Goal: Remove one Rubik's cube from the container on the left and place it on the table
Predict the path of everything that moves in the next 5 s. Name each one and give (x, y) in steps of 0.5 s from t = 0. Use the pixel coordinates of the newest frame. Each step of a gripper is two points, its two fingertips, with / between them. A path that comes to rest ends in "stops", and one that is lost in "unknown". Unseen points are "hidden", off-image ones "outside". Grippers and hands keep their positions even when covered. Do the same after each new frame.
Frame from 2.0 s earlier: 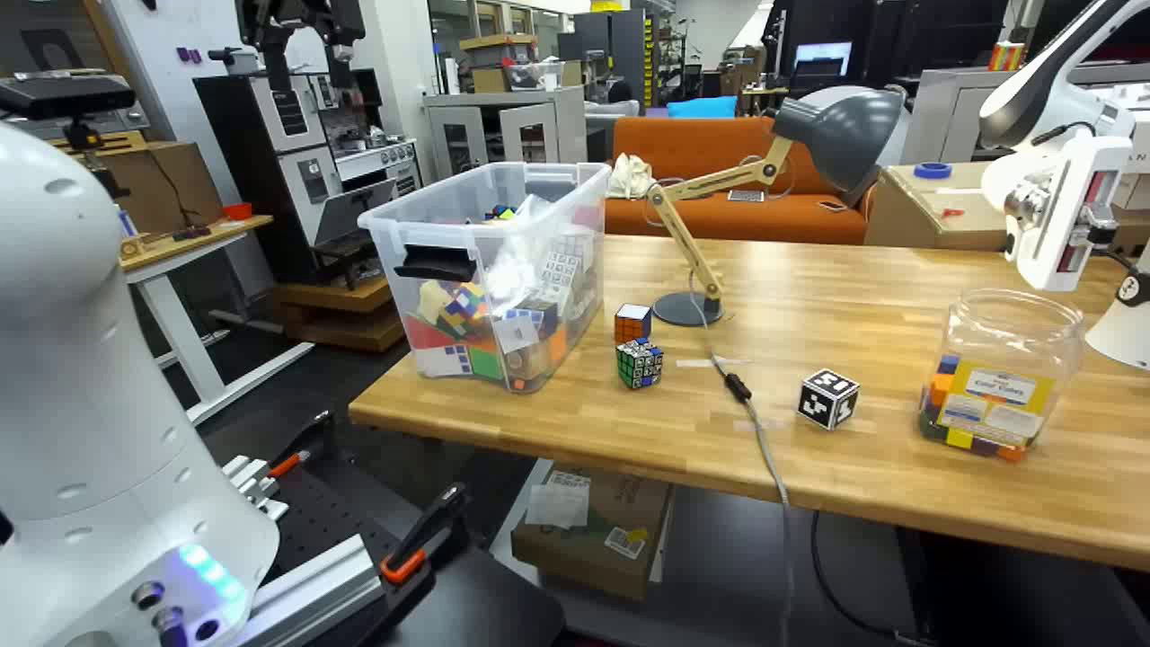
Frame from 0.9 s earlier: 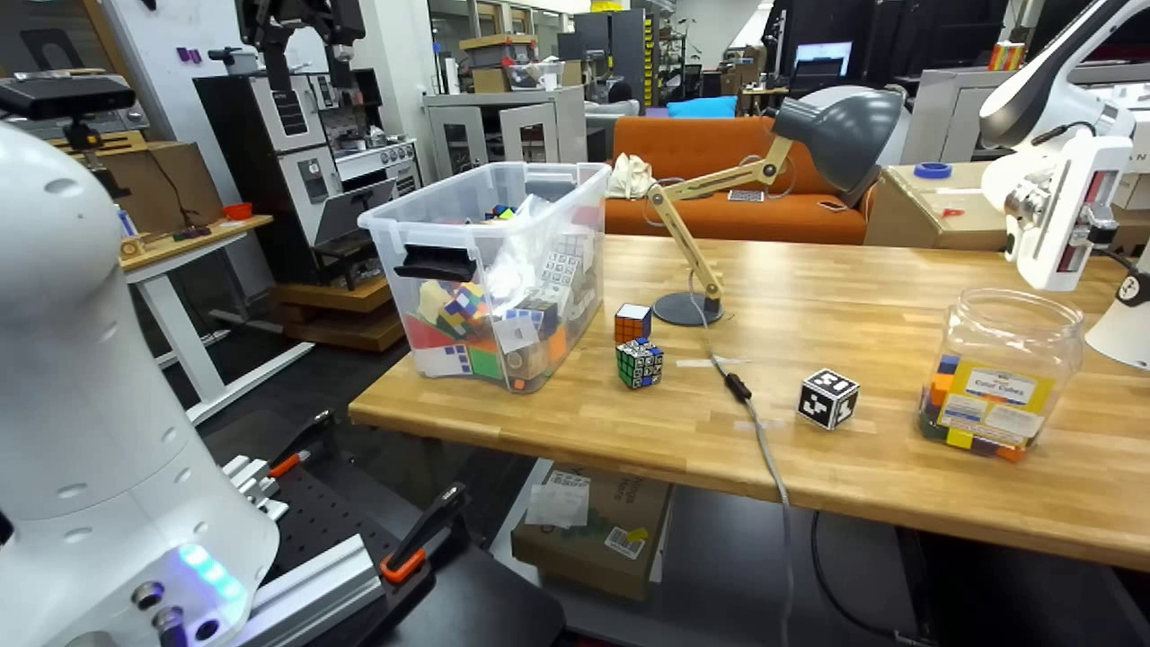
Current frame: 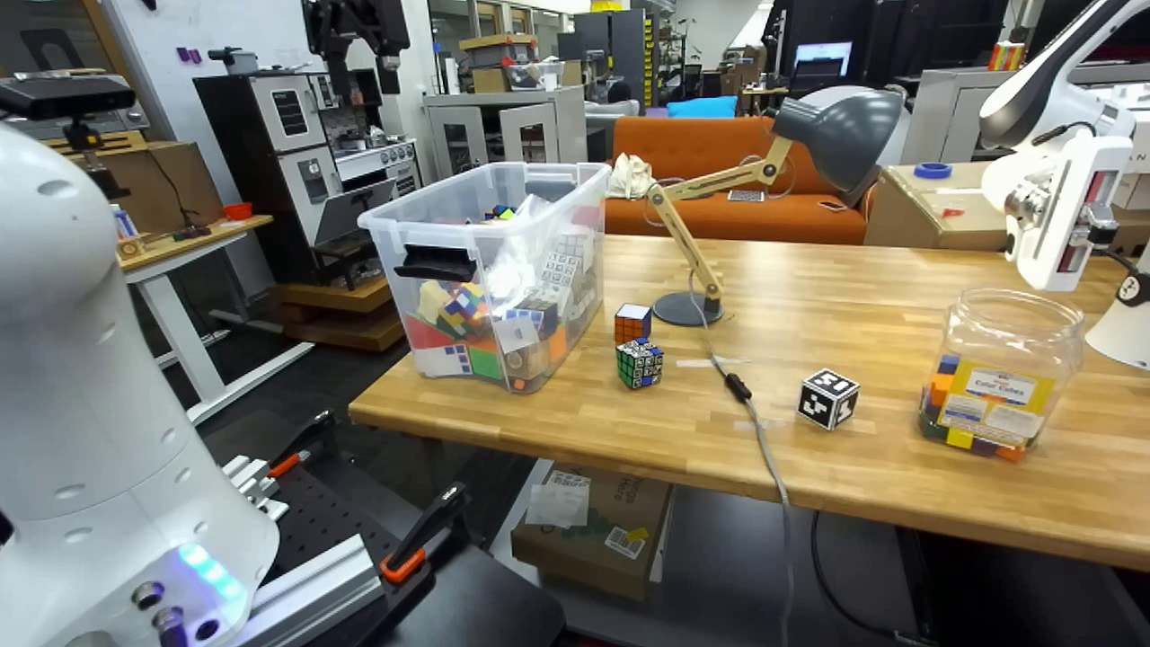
gripper: (392, 92)/(347, 94) (401, 94)/(359, 95) (418, 96)/(382, 96) (455, 122)/(432, 117) (458, 121)/(436, 116) (469, 119)/(461, 109) (470, 129)/(467, 119) (469, 130)/(465, 120) (450, 164)/(445, 156) (443, 185)/(439, 177) (443, 186)/(439, 178)

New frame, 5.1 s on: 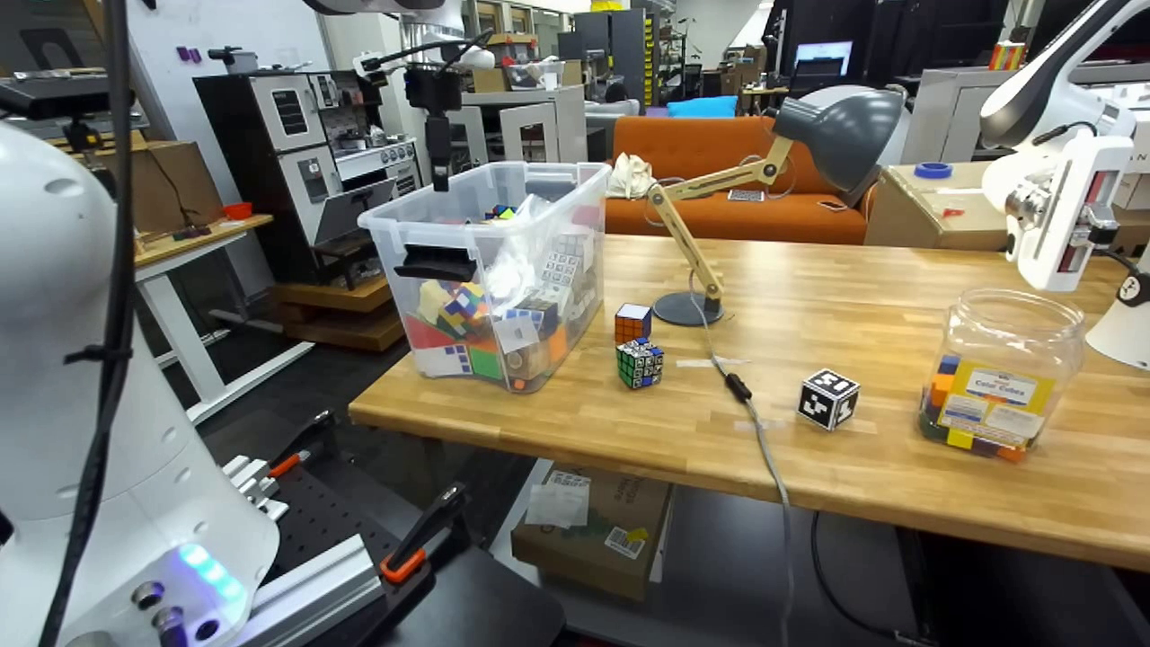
Rubik's cube with red face: (474, 261) (474, 261) (474, 261) (474, 261) (474, 261) (474, 261) (474, 261) (474, 261) (474, 260) (473, 254) (472, 215)
gripper: (444, 192)/(440, 183) (452, 227)/(445, 216) (446, 242)/(437, 229) (447, 253)/(437, 240) (449, 253)/(439, 239) (463, 260)/(452, 247) (472, 261)/(461, 248) (473, 262)/(462, 250) (467, 260)/(456, 248) (465, 263)/(458, 255) (467, 230)/(461, 221)

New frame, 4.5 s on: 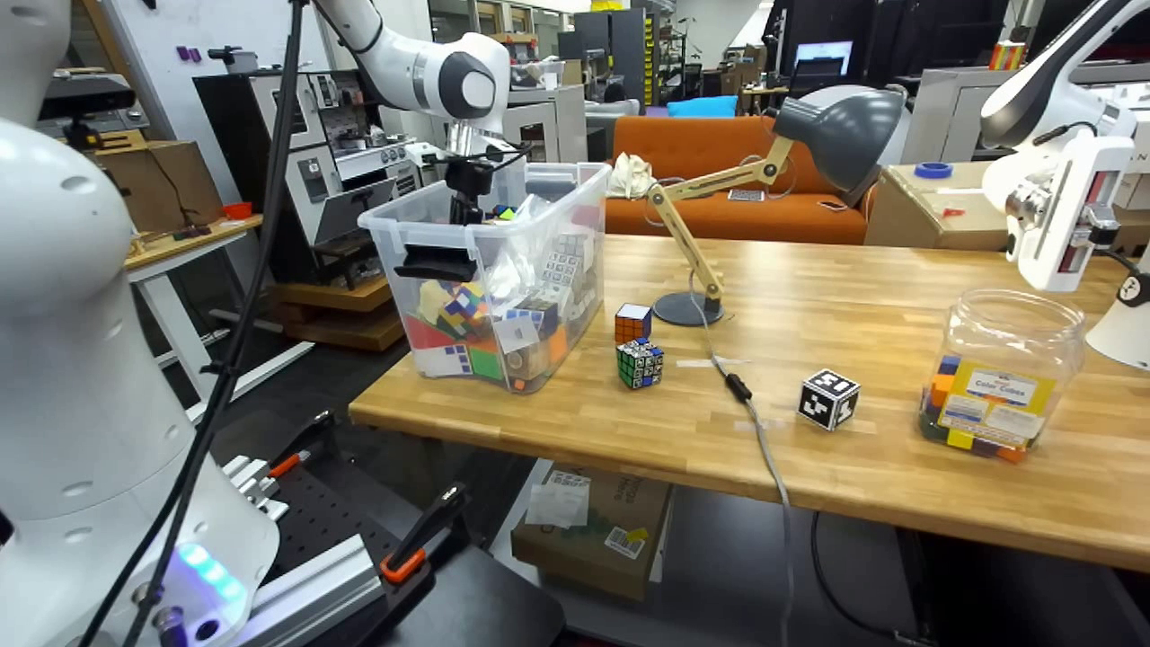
Rubik's cube with red face: (473, 257) (472, 217) (471, 177) (471, 140) (474, 140) (513, 137) (611, 132) (612, 136) (625, 181) (640, 221) (641, 225)
gripper: (464, 263)/(458, 255) (468, 235)/(461, 226) (460, 156)/(455, 148) (471, 132)/(474, 123) (469, 133)/(472, 124) (510, 130)/(515, 121) (617, 125)/(623, 113) (615, 126)/(620, 114) (621, 176)/(630, 163) (640, 219)/(652, 207) (640, 218)/(652, 206)

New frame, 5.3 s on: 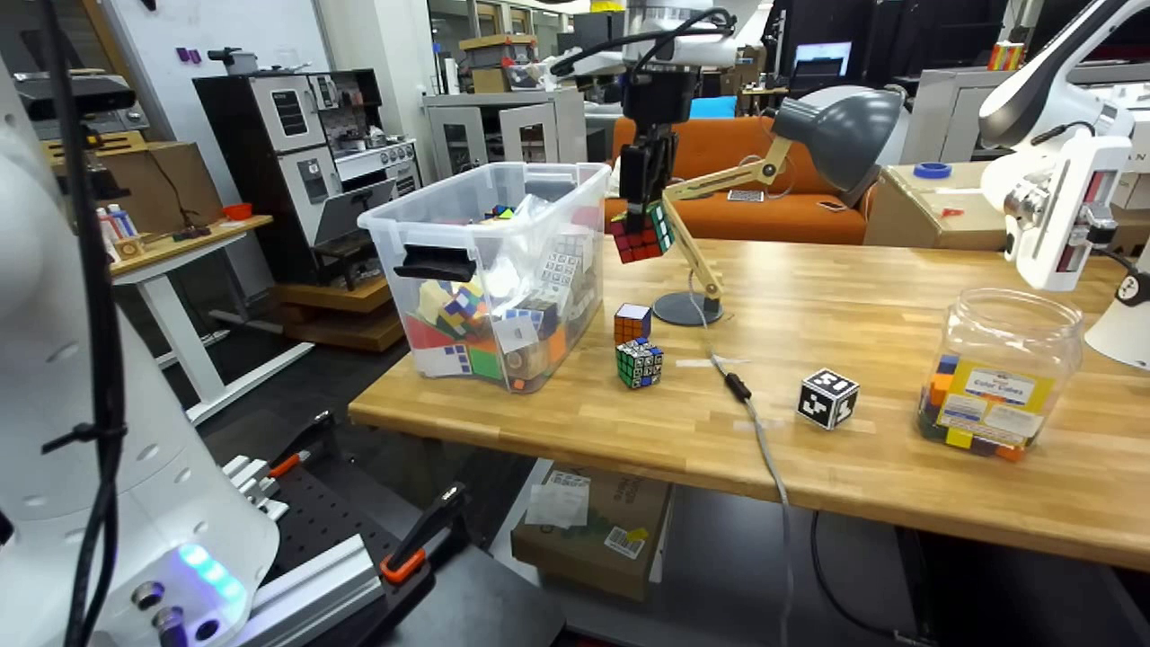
Rubik's cube with red face: (641, 232) (634, 297) (631, 307) (632, 326) (637, 367) (642, 372) (647, 376) (652, 380) (656, 386) stops
gripper: (638, 230)/(651, 218) (629, 301)/(647, 289) (627, 306)/(645, 294) (627, 325)/(646, 313) (629, 371)/(649, 361) (631, 383)/(651, 376) (641, 386)/(659, 378) (647, 382)/(665, 375) (652, 375)/(675, 367) (656, 366)/(684, 357) (653, 314)/(682, 304)

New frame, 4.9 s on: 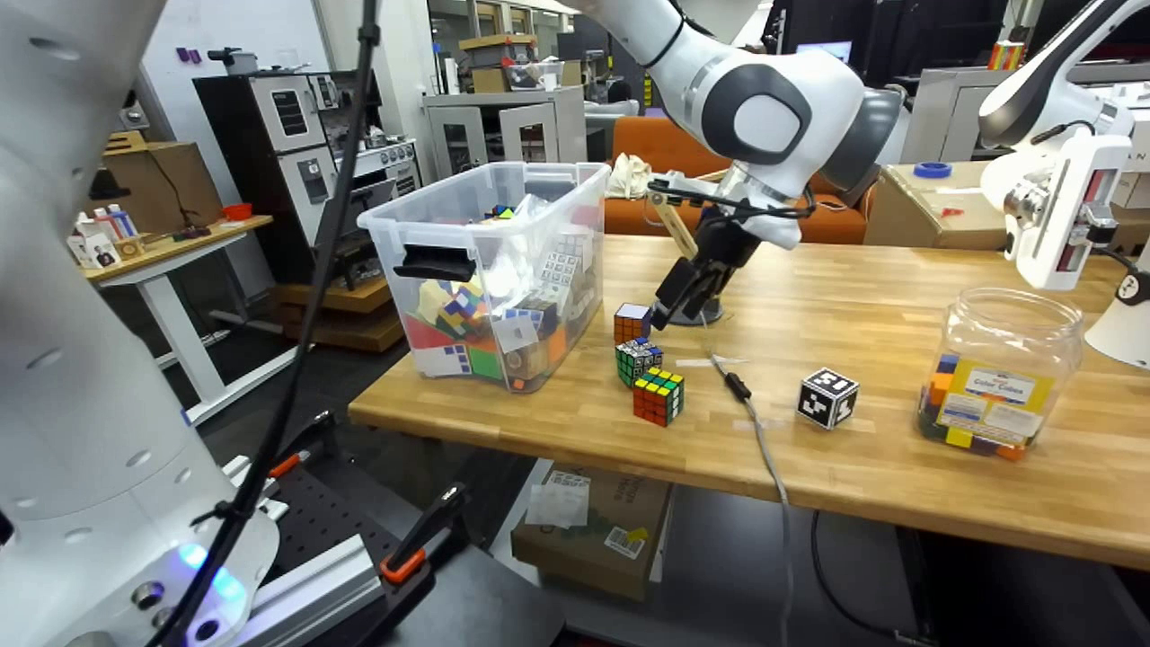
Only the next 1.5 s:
gripper: (658, 329)/(687, 318) (643, 279)/(674, 266) (622, 227)/(658, 209) (603, 250)/(649, 229)

